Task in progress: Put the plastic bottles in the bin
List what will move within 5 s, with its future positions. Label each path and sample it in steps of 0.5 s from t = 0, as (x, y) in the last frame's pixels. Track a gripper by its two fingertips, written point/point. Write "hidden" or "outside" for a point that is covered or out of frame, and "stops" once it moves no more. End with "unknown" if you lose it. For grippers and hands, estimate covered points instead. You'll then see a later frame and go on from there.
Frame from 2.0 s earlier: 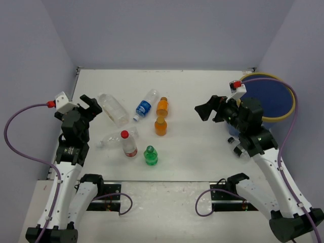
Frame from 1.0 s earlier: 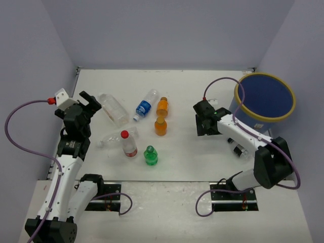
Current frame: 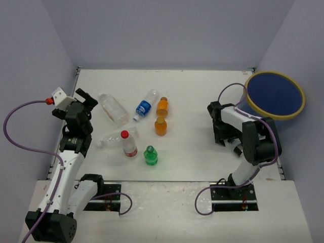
small clear bottle with black label: (239, 149) (234, 150) (219, 138) hidden hidden hidden hidden hidden hidden hidden hidden
robot's left gripper: (71, 107)/(86, 94) (70, 108)/(85, 95) (72, 108)/(87, 94) (83, 112)/(98, 100) (84, 118)/(99, 106) (87, 119)/(102, 108) (93, 124)/(108, 114) (96, 133)/(109, 121) stops
robot's right gripper: (226, 145)/(242, 142) (232, 148)/(239, 146) (210, 128)/(217, 126) (263, 67)/(272, 71) (283, 72)/(303, 87) (231, 71)/(254, 74) (161, 115)/(176, 107) (149, 123)/(164, 117) (152, 123)/(168, 118) (154, 128)/(169, 124) (158, 128)/(170, 125)

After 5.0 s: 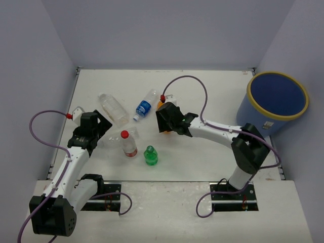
green bottle: (151, 155) (151, 155) (151, 155) (151, 155) (151, 155) (151, 155) (160, 148) (213, 104) (272, 96) hidden (261, 105)
robot's left gripper: (94, 135)/(107, 123) (93, 123)/(107, 112) (104, 113)/(119, 108) (107, 118)/(121, 113) (106, 119)/(121, 114) (106, 120)/(120, 115) (104, 122)/(118, 115) (97, 112)/(113, 105) (123, 94)/(142, 91) (133, 92)/(154, 94) (123, 113)/(144, 113)
robot's right gripper: (161, 126)/(173, 123) (243, 80)/(257, 87) (268, 87)/(286, 102) (203, 92)/(221, 86) (155, 152)/(162, 136) (144, 158)/(149, 143) (148, 143)/(151, 138) (241, 79)/(249, 80) (288, 75)/(295, 78) (285, 67)/(307, 80) (259, 63)/(285, 68)

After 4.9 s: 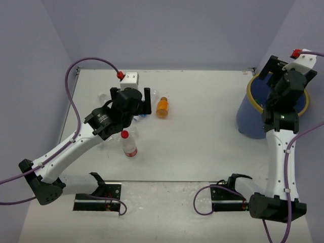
clear bottle with red cap: (129, 144) (129, 144) (129, 144) (131, 141) (139, 133) (148, 125) (154, 120) (177, 104) (267, 70) (277, 92) (275, 108)
robot's left gripper: (127, 101)/(148, 102) (117, 126)/(137, 126) (119, 135)/(132, 134) (121, 134)/(130, 134) (133, 121)/(142, 122) (143, 115)/(151, 117) (141, 110)/(157, 114) (123, 102)/(144, 100) (114, 129)/(133, 123) (105, 140)/(120, 129) (104, 146)/(118, 133)
robot's right gripper: (270, 65)/(295, 74) (232, 71)/(256, 67) (224, 74)/(246, 69) (222, 75)/(244, 70) (190, 110)/(202, 94) (156, 140)/(159, 122) (147, 128)/(148, 120) (171, 103)/(177, 98) (271, 54)/(282, 58) (274, 67)/(294, 78) (257, 57)/(280, 62)

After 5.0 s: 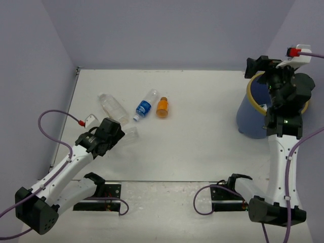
clear bottle with white and blue cap: (118, 138) (118, 138) (118, 138) (119, 143) (121, 141) (134, 122) (149, 125) (156, 125) (192, 108) (267, 72) hidden
robot's left gripper: (106, 147)/(119, 134) (108, 154)/(119, 139) (107, 151)/(115, 134) (109, 152)/(114, 135) (111, 146)/(115, 137) (135, 108)/(142, 107) (160, 118)/(164, 126) (162, 119)/(165, 127) (158, 109)/(166, 122) (152, 105)/(165, 113) (154, 99)/(169, 103)
robot's right gripper: (248, 58)/(272, 60) (210, 84)/(225, 71) (209, 86)/(224, 72) (208, 86)/(222, 73) (202, 91)/(215, 77) (176, 128)/(180, 113) (165, 122)/(170, 110) (160, 112)/(161, 109) (182, 92)/(188, 90) (285, 58)/(293, 62) (283, 64)/(305, 77)

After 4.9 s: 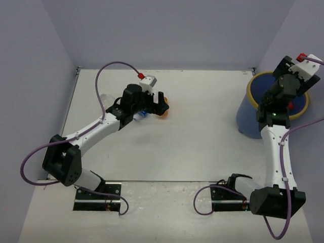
orange juice bottle: (163, 107) (163, 107) (163, 107) (164, 108) (163, 104) (158, 113) (156, 120) (160, 117) (191, 100) (255, 79) hidden
robot's left gripper: (154, 102)/(168, 107) (152, 101)/(167, 104) (157, 106)/(170, 109) (160, 106)/(170, 108) (159, 104)/(169, 107) (152, 113)/(160, 121) (153, 116)/(160, 125) (152, 114)/(163, 127) (147, 111)/(160, 122) (140, 107)/(157, 113) (131, 106)/(147, 108)
robot's right gripper: (291, 65)/(309, 76) (271, 64)/(295, 74) (237, 72)/(257, 71) (230, 77)/(246, 77) (206, 76)/(218, 75) (169, 97)/(177, 88) (156, 113)/(162, 106) (157, 108)/(161, 105) (187, 91)/(194, 90) (268, 66)/(278, 71) (285, 63)/(294, 68)

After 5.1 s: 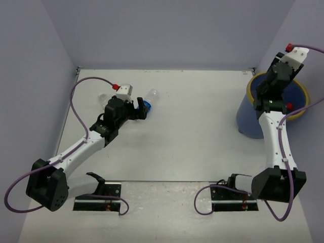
clear bottle with blue label: (146, 105) (146, 105) (141, 103) (148, 101) (160, 113) (162, 118) (179, 101) (228, 74) (279, 81) (283, 100) (282, 100)
robot's left gripper: (131, 106)/(147, 107) (135, 100)/(152, 103) (136, 105)/(150, 107) (144, 106)/(152, 108) (162, 118)/(167, 125) (158, 124)/(164, 131) (150, 117)/(161, 129) (109, 102)/(127, 97) (97, 110)/(112, 102) (101, 108)/(115, 100) (105, 110)/(117, 103)
robot's right gripper: (284, 64)/(293, 68) (268, 58)/(291, 68) (236, 62)/(256, 63) (214, 72)/(230, 72) (168, 114)/(177, 106) (160, 108)/(166, 102) (169, 97)/(178, 92) (250, 52)/(265, 58) (299, 63)/(313, 75) (285, 61)/(306, 77) (258, 60)/(279, 69)

